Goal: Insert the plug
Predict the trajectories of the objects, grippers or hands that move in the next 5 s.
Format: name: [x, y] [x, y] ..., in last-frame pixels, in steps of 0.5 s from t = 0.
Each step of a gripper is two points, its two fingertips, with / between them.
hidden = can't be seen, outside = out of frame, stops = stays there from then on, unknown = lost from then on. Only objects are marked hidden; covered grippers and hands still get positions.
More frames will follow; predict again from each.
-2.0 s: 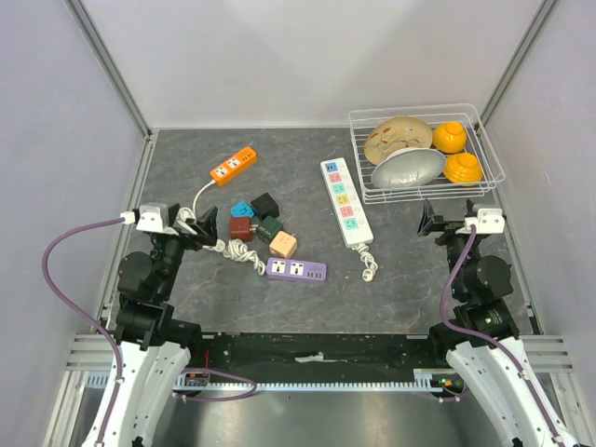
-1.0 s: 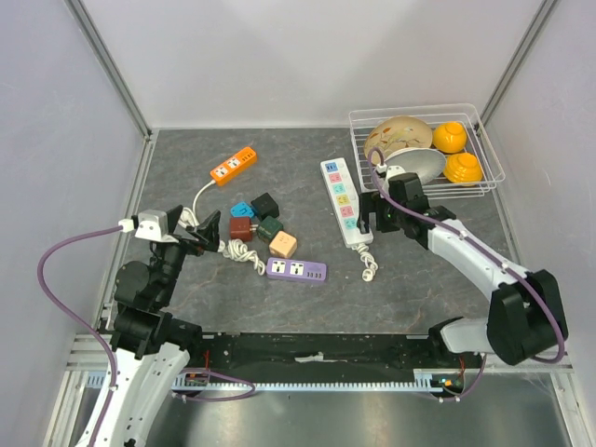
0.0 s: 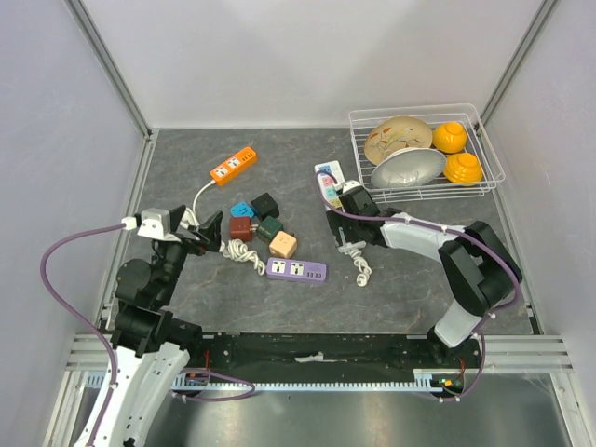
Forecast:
white power strip: [339, 205] [341, 228] stops
beige cube plug: [283, 245] [283, 245] [283, 245] [283, 245] [283, 245] hidden hidden [302, 239] [310, 245] [314, 243] [317, 235]
robot's left gripper: [186, 204]/[220, 209] [224, 206]/[252, 213] [263, 228]/[290, 237] [271, 235]/[296, 243] [275, 246]/[299, 255] [276, 248]/[295, 255] [279, 237]/[297, 244] [286, 233]/[299, 249] [294, 235]/[304, 255] [299, 235]/[307, 256] [294, 216]/[315, 245]
robot's right gripper: [337, 238]/[362, 231] [345, 266]/[371, 254] [340, 254]/[367, 242] [344, 250]/[372, 239] [344, 250]/[372, 240] [345, 252]/[373, 241] [343, 252]/[370, 241] [318, 238]/[342, 233] [305, 229]/[323, 229] [303, 237]/[314, 239] [314, 230]/[322, 233]

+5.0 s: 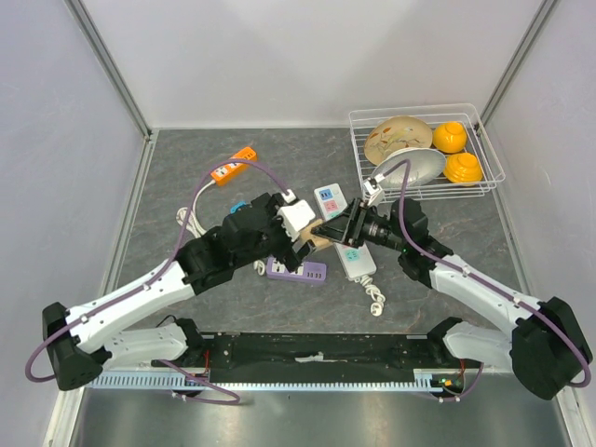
white power strip: [344, 231] [344, 231] [344, 231] [344, 231] [344, 231] [344, 231] [344, 231] [344, 231] [341, 232] [326, 241] [322, 244]
beige cube plug: [317, 236] [325, 225] [325, 222] [324, 220] [322, 220] [318, 222] [281, 207] [263, 219] [264, 217] [270, 218] [280, 215]
robot's left gripper: [295, 218]/[315, 247] [276, 215]/[293, 218] [301, 216]/[305, 218] [315, 219]/[319, 221] [320, 224]/[323, 226] [319, 227]/[322, 228] [269, 209]/[286, 211] [246, 218]/[265, 224] [248, 217]/[267, 223] [253, 212]/[271, 221] [265, 210]/[281, 221]
robot's right gripper: [313, 231]/[320, 234] [326, 220]/[329, 223] [328, 215]/[329, 218] [325, 216]/[326, 219] [326, 215]/[326, 218] [326, 217]/[329, 219] [332, 216]/[358, 212] [341, 245]/[368, 237] [337, 257]/[361, 245] [324, 270]/[344, 252] [328, 248]/[352, 231]

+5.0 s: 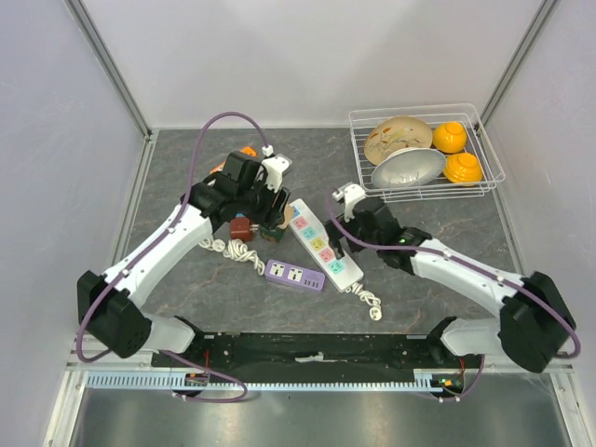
beige cube plug: [280, 215] [298, 209] [301, 215] stops
robot's left gripper: [267, 209]/[283, 220] [286, 202]/[300, 214] [291, 210]/[303, 223] stops
robot's right gripper: [331, 243]/[357, 227] [350, 235]/[378, 227] [346, 232]/[373, 224] [345, 233]/[372, 225] stops

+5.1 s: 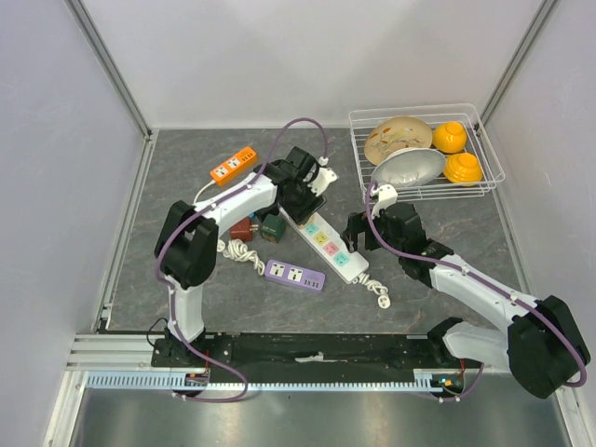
green cube plug: [273, 228] [273, 228] [273, 228] [273, 228] [273, 228] [273, 228] [275, 225] [277, 222] [277, 222] [280, 225] [286, 231]
black cube plug: [264, 206] [264, 206] [264, 206] [264, 206] [264, 206] [264, 206] [257, 190] [248, 171] stops
blue plug adapter: [242, 210] [242, 210] [242, 210] hidden [242, 210] [242, 210] [233, 203] [223, 195] stops
robot's left gripper: [293, 209]/[303, 223] [294, 208]/[305, 221] [282, 197]/[302, 215] [252, 208]/[281, 217] [255, 233]/[280, 236] [260, 233]/[284, 235] [271, 233]/[276, 233] [262, 226]/[284, 228] [256, 217]/[281, 219] [271, 216]/[292, 221] [277, 221]/[299, 231]
robot's right gripper: [342, 235]/[368, 226] [342, 236]/[368, 227] [341, 240]/[367, 230] [343, 241]/[369, 233] [344, 247]/[370, 241] [344, 245]/[369, 239] [342, 245]/[367, 239] [342, 246]/[366, 239] [339, 248]/[363, 240] stops

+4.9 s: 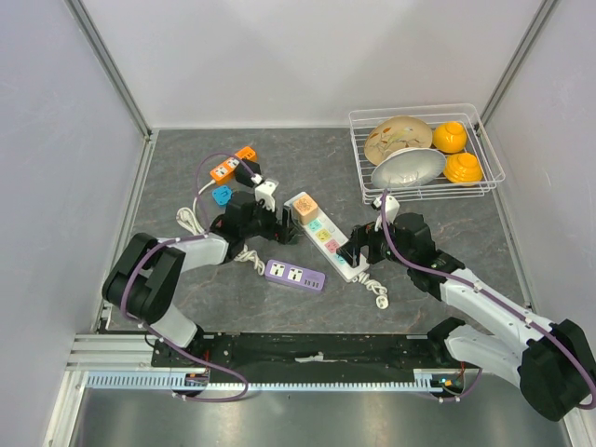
green cube plug: [287, 231] [285, 231] [287, 229] [289, 228] [291, 228] [291, 206] [294, 215] [297, 217] [297, 216] [311, 216] [323, 216]
robot's left gripper: [278, 219]/[299, 228] [271, 232]/[296, 238] [275, 227]/[299, 232] [279, 227]/[300, 231] [283, 229]/[301, 233] [278, 204]/[298, 206] [280, 214]/[300, 215] [282, 214]/[301, 215] [281, 214]/[300, 215] [245, 190]/[271, 203] [273, 199]/[289, 218]
robot's right gripper: [338, 250]/[361, 240] [338, 249]/[361, 240] [339, 248]/[361, 238] [338, 252]/[360, 241] [337, 253]/[358, 241] [317, 257]/[335, 233] [296, 231]/[314, 202] [287, 231]/[301, 202] [285, 228]/[294, 206] [300, 226]/[310, 208] [322, 223]/[325, 207]

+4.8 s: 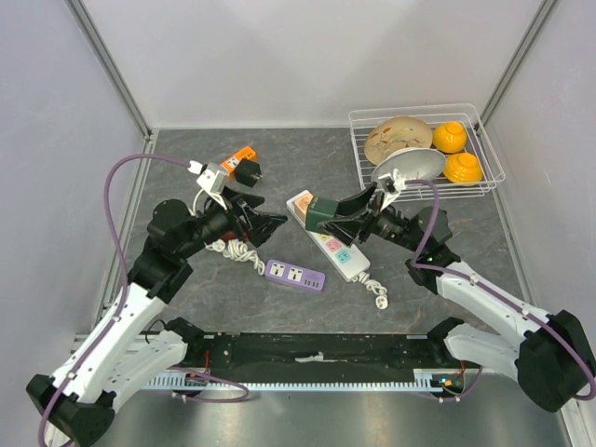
green cube plug: [321, 215] [326, 219] [325, 220] [324, 222] [322, 225] [316, 223] [292, 223] [286, 232] [298, 229] [312, 228] [315, 229]
robot's left gripper: [265, 198]/[286, 215] [287, 197]/[297, 219] [304, 198]/[309, 221] [315, 203]/[318, 224] [321, 212]/[324, 225] [310, 210]/[318, 222] [282, 211]/[298, 220] [277, 219]/[293, 229] [291, 216]/[306, 228] [309, 216]/[322, 229] [314, 220]/[326, 233]
robot's right gripper: [318, 223]/[324, 208] [325, 226]/[325, 209] [323, 228]/[322, 212] [322, 230]/[321, 214] [322, 232]/[321, 216] [324, 237]/[330, 215] [342, 243]/[364, 238] [333, 248]/[355, 242] [332, 231]/[356, 223] [382, 231]/[412, 235] [386, 228]/[415, 233]

